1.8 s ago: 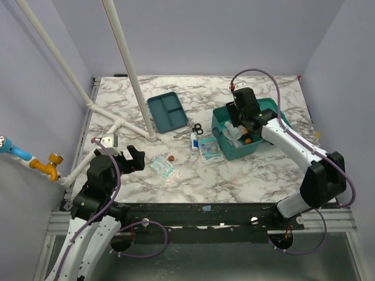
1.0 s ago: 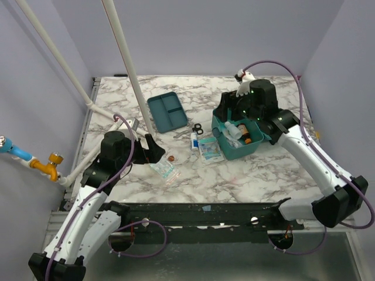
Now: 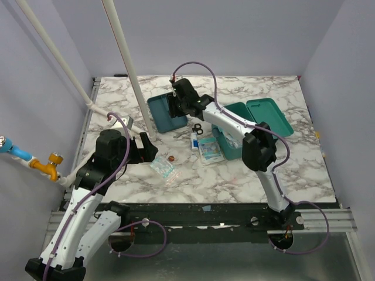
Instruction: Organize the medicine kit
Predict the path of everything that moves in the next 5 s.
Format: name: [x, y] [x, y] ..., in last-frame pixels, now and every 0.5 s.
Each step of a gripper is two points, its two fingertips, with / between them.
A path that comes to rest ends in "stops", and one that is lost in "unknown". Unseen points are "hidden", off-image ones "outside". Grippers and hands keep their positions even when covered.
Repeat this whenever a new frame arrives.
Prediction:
dark teal divided tray: [168, 112] [168, 112] [165, 112] [166, 111] [178, 113] [178, 135] [158, 163] [137, 175] [119, 168] [124, 170] [142, 168]
small clear zip bag of bandages: [165, 170] [165, 170] [165, 170] [165, 170] [165, 170] [165, 170] hidden hidden hidden hidden [175, 170]
robot's left gripper: [137, 149]/[157, 149] [135, 152]/[155, 152] [134, 153]/[155, 153] [132, 153]/[152, 154] [128, 150]/[150, 151] [123, 152]/[145, 154] [118, 155]/[141, 158] [112, 159]/[135, 161] [103, 160]/[127, 159] stops
robot's right gripper: [169, 114]/[177, 112] [168, 123]/[174, 121] [172, 124]/[172, 124] [176, 123]/[176, 123] [190, 121]/[190, 121] [199, 143]/[199, 143] [187, 174]/[187, 174] [151, 178]/[151, 178] [134, 175]/[134, 175] [135, 176]/[135, 176] [157, 171]/[157, 171]

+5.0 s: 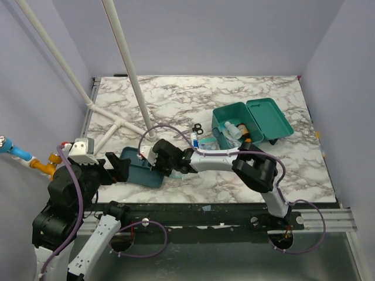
dark teal divided tray: [142, 168] [165, 174] [170, 176] stops
small clear zip bag of bandages: [175, 170] [196, 172] [200, 172] [200, 172] [200, 172] [200, 172] [202, 172] [206, 173] [209, 174] [210, 174] [197, 172]
robot's left gripper: [105, 159]/[129, 158] [110, 157]/[133, 156] [118, 155]/[140, 155] [120, 155]/[142, 155] [122, 156]/[144, 156] stops
robot's right gripper: [158, 171]/[158, 171] [183, 175]/[183, 175] [188, 175]/[190, 164] [203, 172]/[211, 165] [207, 174]/[214, 172] [208, 174]/[215, 173] [209, 172]/[210, 172] [213, 172]/[213, 172] [214, 166]/[214, 166] [209, 162]/[209, 162] [193, 161]/[193, 161]

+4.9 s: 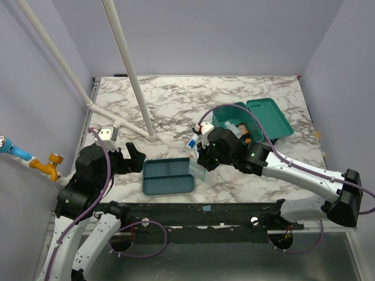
small clear zip bag of bandages: [201, 172] [182, 170] [168, 168] [160, 168] [158, 170] [158, 171] [158, 171] [158, 172] stops
robot's left gripper: [123, 153]/[145, 154] [122, 154]/[144, 154] [122, 154]/[144, 155] [121, 154]/[143, 155] [120, 155]/[142, 156] [119, 155]/[141, 156] [118, 155]/[141, 155] [117, 154]/[140, 155] stops
robot's right gripper: [198, 161]/[198, 161] [179, 164]/[179, 164] [161, 159]/[161, 159] [153, 161]/[153, 161] [154, 164]/[154, 164] [156, 161]/[159, 156] [155, 162]/[155, 162] [156, 169]/[156, 169] [155, 172]/[155, 172] [155, 164]/[155, 164] [160, 173]/[160, 173]

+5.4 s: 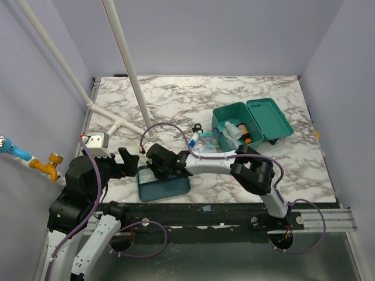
white and blue tube: [193, 140] [193, 140] hidden hidden [192, 142] [192, 142] [192, 142] [187, 148] [176, 168] [164, 181] [156, 187]
robot's left gripper: [114, 155]/[137, 155] [114, 155]/[137, 155] [113, 155]/[136, 156] [120, 157]/[142, 158] [128, 158]/[148, 160] [127, 158]/[147, 160] [127, 158]/[147, 159] [127, 158]/[147, 159] [125, 158]/[145, 159] [123, 158]/[144, 158] [121, 158]/[142, 157]
robot's right gripper: [156, 177]/[156, 177] [159, 172]/[160, 172] [167, 151]/[178, 145] [185, 151]/[197, 147] [183, 138]/[198, 138] [187, 140]/[200, 141] [193, 140]/[196, 140] [184, 141]/[187, 140] [175, 172]/[175, 169] [163, 185]/[162, 182] [155, 191]/[154, 187]

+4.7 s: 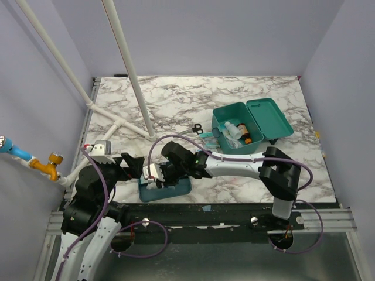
robot's left gripper: [122, 157]/[143, 157] [118, 158]/[139, 156] [111, 159]/[133, 154] stops
robot's right gripper: [158, 187]/[157, 184] [155, 193]/[154, 189] [155, 195]/[153, 187] [161, 179]/[161, 169] [181, 148]/[189, 142] [182, 150]/[191, 147] [187, 153]/[196, 150] [188, 155]/[194, 153] [189, 158]/[195, 156] [190, 157]/[194, 156] [190, 154]/[194, 152]

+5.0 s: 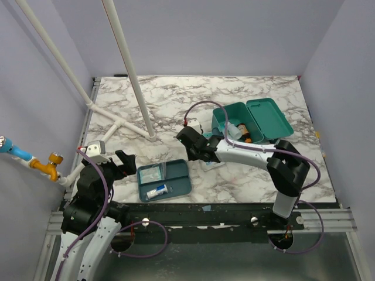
robot's right gripper: [191, 154]/[194, 153] [179, 165]/[183, 163] [178, 172]/[182, 170] [174, 166]/[184, 162] [190, 149]/[200, 144] [198, 143]/[207, 137] [204, 139]/[206, 138] [203, 137]/[203, 137] [202, 122]/[202, 122] [224, 116]/[224, 116] [233, 118]/[233, 118]

